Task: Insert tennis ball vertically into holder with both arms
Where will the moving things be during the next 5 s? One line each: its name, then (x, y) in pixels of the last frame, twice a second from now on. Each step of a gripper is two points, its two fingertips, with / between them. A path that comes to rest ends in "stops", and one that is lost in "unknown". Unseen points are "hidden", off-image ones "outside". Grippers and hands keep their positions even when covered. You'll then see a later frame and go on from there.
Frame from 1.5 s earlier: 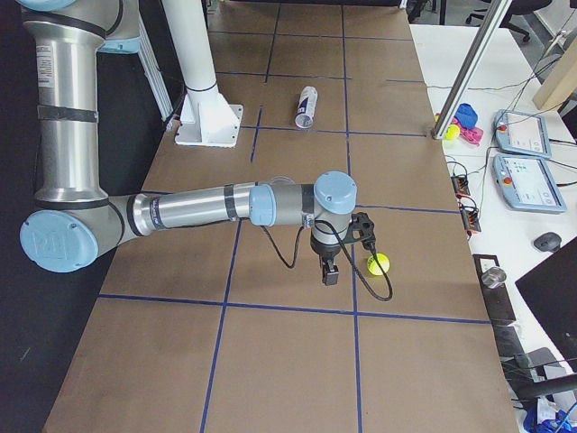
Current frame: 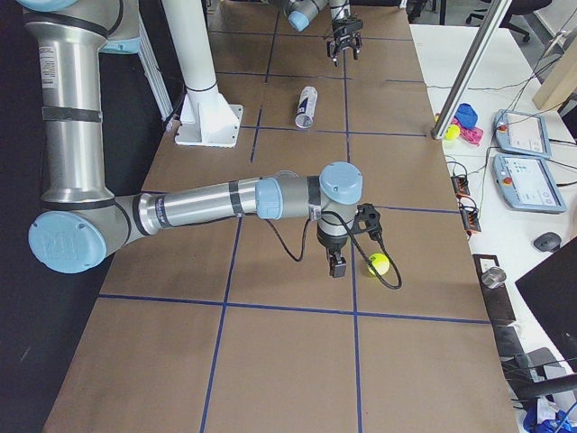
clear tennis ball can: (307, 106) (307, 106) (307, 106) (307, 106) (307, 106) (307, 106) (307, 106) (308, 106) (315, 98) (323, 90) (328, 85)
robot's left gripper: (355, 60)/(338, 67) (332, 85)/(313, 91) (320, 90)/(300, 93) (313, 100)/(293, 102) (314, 111)/(294, 114) (315, 117)/(297, 120) (314, 119)/(299, 121) (315, 116)/(302, 118) (330, 99)/(316, 104) (343, 85)/(328, 90) (340, 75)/(325, 78)

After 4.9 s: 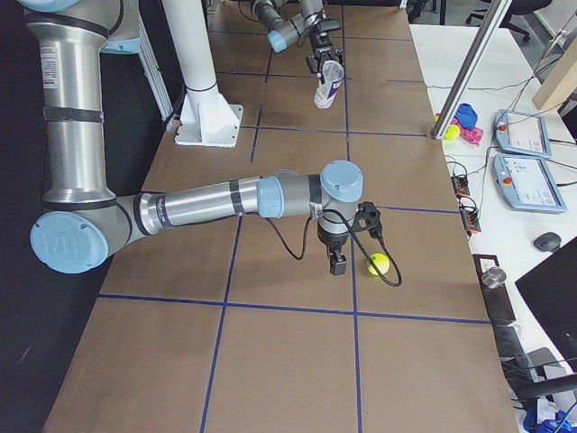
clear tennis ball can: (328, 85) (329, 86) (326, 92) (321, 101) (318, 106) stops
robot's left gripper: (341, 79)/(326, 82) (341, 76)/(326, 78) (336, 88)/(321, 90) (330, 95)/(315, 97) stops
robot's right gripper: (326, 241)/(334, 271) (326, 240)/(334, 269) (326, 239)/(335, 268) (326, 239)/(335, 268) (326, 239)/(335, 268) (329, 231)/(338, 259) (338, 203)/(347, 228) (339, 200)/(347, 221) (336, 201)/(344, 222) (335, 207)/(343, 226) (331, 213)/(339, 231)

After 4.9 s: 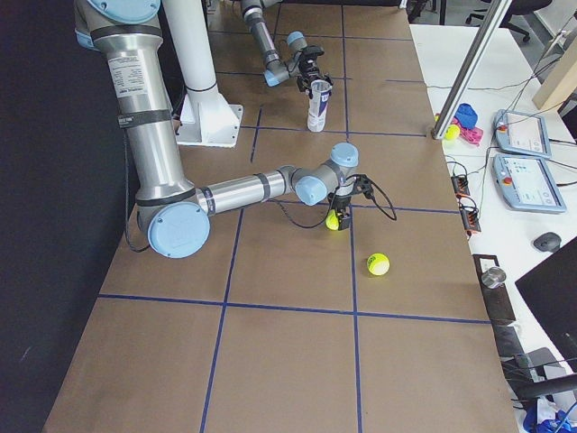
yellow tennis ball: (335, 219) (336, 190) (336, 161) (334, 129) (328, 88) (326, 73) (326, 70) hidden hidden hidden hidden
robot's right gripper: (332, 211)/(339, 230) (333, 213)/(339, 228) (336, 180)/(341, 193) (331, 120)/(334, 133) (324, 80)/(325, 93) (329, 66)/(329, 78) (326, 69)/(326, 80) (323, 69)/(322, 83) (322, 70)/(321, 85) (332, 91)/(335, 107) (355, 139)/(366, 155)

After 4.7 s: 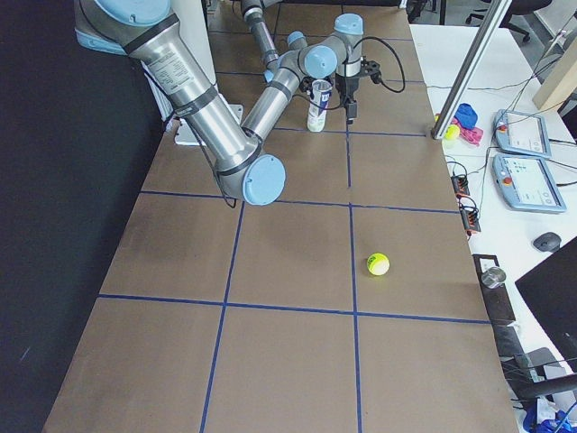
yellow tennis ball: (378, 264) (378, 264) (378, 264) (378, 264) (378, 265) (379, 265) (388, 236) (377, 176) (348, 122) (328, 81) (327, 70)
robot's right gripper: (342, 108)/(348, 123) (362, 160)/(375, 177) (377, 219)/(394, 238) (374, 245)/(391, 265) (367, 256)/(384, 275) (369, 261)/(382, 276) (380, 233)/(390, 246) (369, 167)/(374, 181) (338, 104)/(339, 116) (324, 78)/(323, 89) (323, 66)/(322, 76)

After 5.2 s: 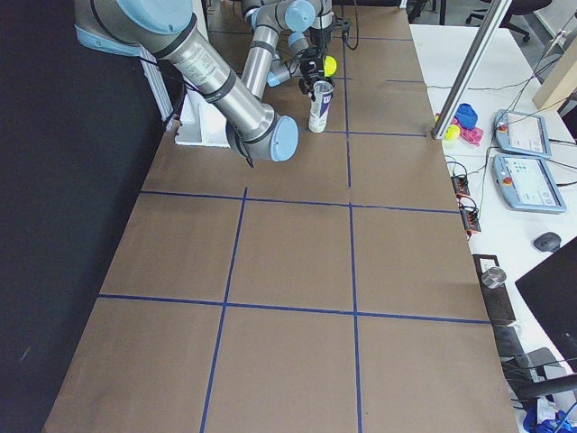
yellow tennis ball: (326, 66) (324, 82) (321, 97) (319, 108) stops
robot's left gripper: (333, 97)/(317, 101) (333, 97)/(317, 100) (333, 97)/(317, 100) (334, 96)/(318, 99) (338, 89)/(319, 93) (342, 78)/(323, 82) (364, 69)/(347, 77) (387, 53)/(374, 63) (386, 39)/(376, 49) (380, 21)/(372, 32) (358, 2)/(353, 11)
robot's right gripper: (324, 66)/(322, 76) (323, 69)/(321, 79) (322, 67)/(320, 80) (326, 75)/(326, 89) (347, 101)/(352, 116) (366, 144)/(377, 161) (375, 188)/(389, 209) (359, 231)/(371, 258) (329, 254)/(337, 283) (306, 269)/(312, 299) (305, 270)/(311, 300)

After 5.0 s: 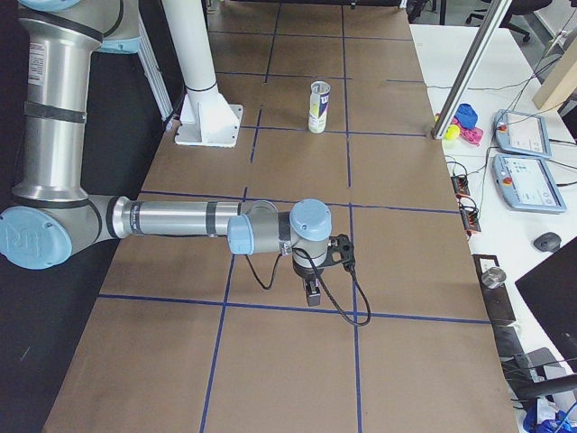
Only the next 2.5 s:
robot's left gripper: (356, 2)/(352, 10) outside/(334, 2) outside stops

